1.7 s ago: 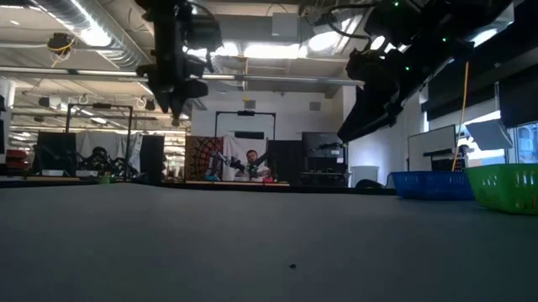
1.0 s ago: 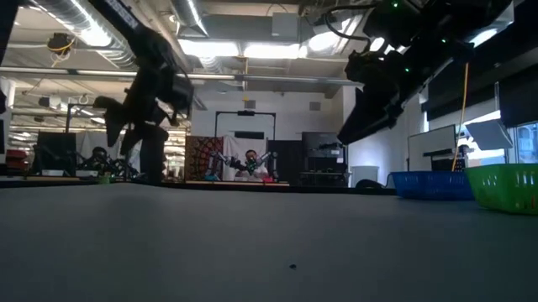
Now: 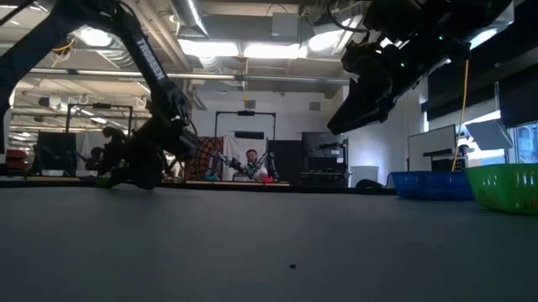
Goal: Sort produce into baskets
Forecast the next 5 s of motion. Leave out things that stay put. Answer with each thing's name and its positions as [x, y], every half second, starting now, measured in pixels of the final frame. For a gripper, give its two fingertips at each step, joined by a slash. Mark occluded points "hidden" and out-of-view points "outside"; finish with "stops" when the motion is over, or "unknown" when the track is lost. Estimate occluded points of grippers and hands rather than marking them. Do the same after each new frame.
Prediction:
small green vegetable: [103, 180] [123, 168] [143, 155] [183, 122] [253, 60] [298, 30] [307, 23] [308, 23] [399, 37] [509, 64] hidden
robot's left gripper: [101, 175]/[107, 186] [102, 177]/[103, 180] [116, 170]/[116, 170] [174, 126]/[174, 126] [249, 62]/[249, 61] [293, 34]/[294, 34] [301, 28]/[301, 27] [297, 34]/[302, 23] [287, 45]/[291, 33] stops
robot's right gripper: [328, 127]/[333, 132] [328, 127]/[333, 133] [332, 127]/[335, 135] [325, 98]/[327, 110] [305, 49]/[307, 76] [305, 14]/[300, 39] [304, 23]/[303, 26] [311, 25]/[311, 26] [395, 31]/[393, 34] outside outside

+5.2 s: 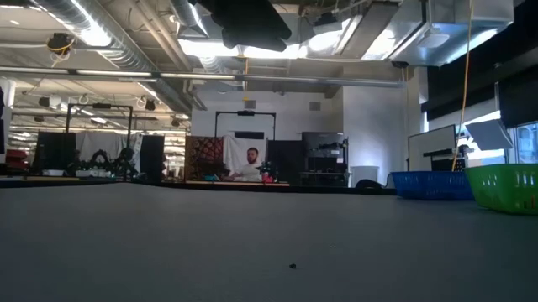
reddish-purple produce: hidden hidden hidden hidden hidden hidden hidden hidden hidden [192, 44] [254, 17]
robot's left gripper: [286, 49]/[289, 37] [271, 41]/[268, 19] [117, 89]/[103, 68] outside outside outside outside outside outside [145, 95]/[144, 93] [267, 29]/[267, 27]
robot's right gripper: outside outside [397, 42]/[393, 63] [361, 85]/[361, 95] [354, 101]/[351, 108] [351, 98]/[350, 106] [345, 90]/[345, 101] [345, 90]/[345, 101] [344, 88]/[344, 99] [317, 28]/[314, 51] outside/[294, 11]

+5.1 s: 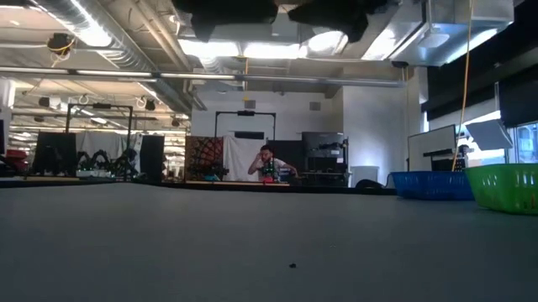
reddish-purple produce: [269, 10] [276, 5] [279, 4] [360, 52] [462, 113] [509, 150] hidden hidden hidden hidden hidden
robot's left gripper: [274, 19]/[274, 17] [282, 7]/[282, 5] [282, 8]/[282, 5] [278, 21]/[282, 5] [277, 26]/[280, 10] [277, 29]/[281, 14] [261, 46]/[264, 32] [69, 69]/[49, 41] outside outside outside
robot's right gripper: outside/[290, 17] outside/[269, 3] outside [326, 12]/[324, 18] [460, 112]/[460, 114] [503, 172]/[504, 172] [479, 140]/[483, 147] [384, 77]/[386, 94] [372, 122]/[375, 129] [367, 122]/[369, 129] [365, 121]/[368, 128]

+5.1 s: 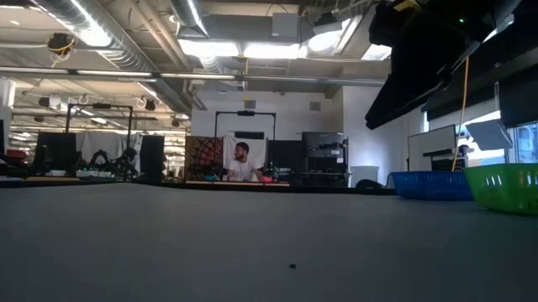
round pale green produce: hidden [124, 44] [219, 8] hidden hidden hidden hidden [497, 139] hidden hidden hidden
robot's left gripper: outside [105, 52]/[103, 51] [246, 3]/[246, 1] outside outside outside [217, 45]/[215, 33] [216, 46]/[213, 35] [215, 48]/[213, 33] [219, 47]/[214, 31] [192, 46]/[181, 20]
robot's right gripper: [365, 121]/[368, 128] [338, 82]/[338, 96] outside/[300, 26] outside outside [290, 4]/[290, 5] [426, 91]/[426, 92] [495, 134]/[495, 134] [517, 157]/[515, 154] [456, 107]/[457, 115] [341, 55]/[339, 76]

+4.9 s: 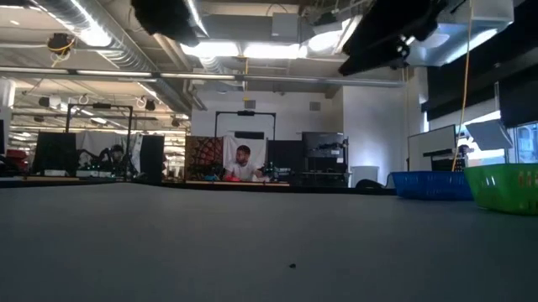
robot's left gripper: [200, 46]/[191, 23] [32, 61]/outside outside outside outside outside outside outside outside outside [221, 23]/[220, 18]
robot's right gripper: [346, 52]/[344, 73] [318, 101]/[317, 114] [320, 103]/[318, 115] [320, 103]/[318, 115] [319, 103]/[318, 115] [319, 103]/[318, 114] [321, 104]/[319, 116] [324, 108]/[322, 119] [324, 108]/[322, 119] [320, 102]/[318, 115] [277, 39]/[280, 60]

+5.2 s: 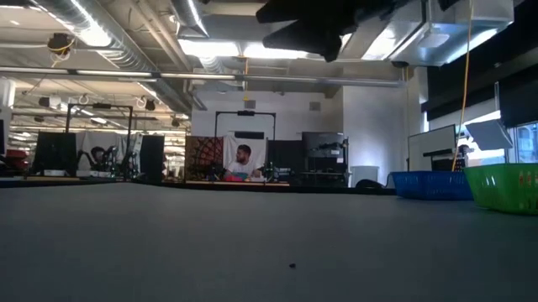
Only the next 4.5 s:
orange-red fruit: hidden hidden hidden [426, 79] [480, 117] [535, 156] hidden hidden hidden hidden
robot's left gripper: outside outside outside [259, 14]/[256, 6] [256, 36]/[257, 29] [256, 37]/[258, 29] [227, 62]/[226, 47] [71, 87]/[65, 68] outside outside
robot's right gripper: [260, 21]/[266, 45] outside/[254, 6] [262, 3]/[262, 3] [365, 50]/[365, 51] [508, 140]/[508, 140] outside [491, 130]/[493, 134] [346, 18]/[343, 39] [336, 8]/[331, 27] [336, 9]/[331, 28]

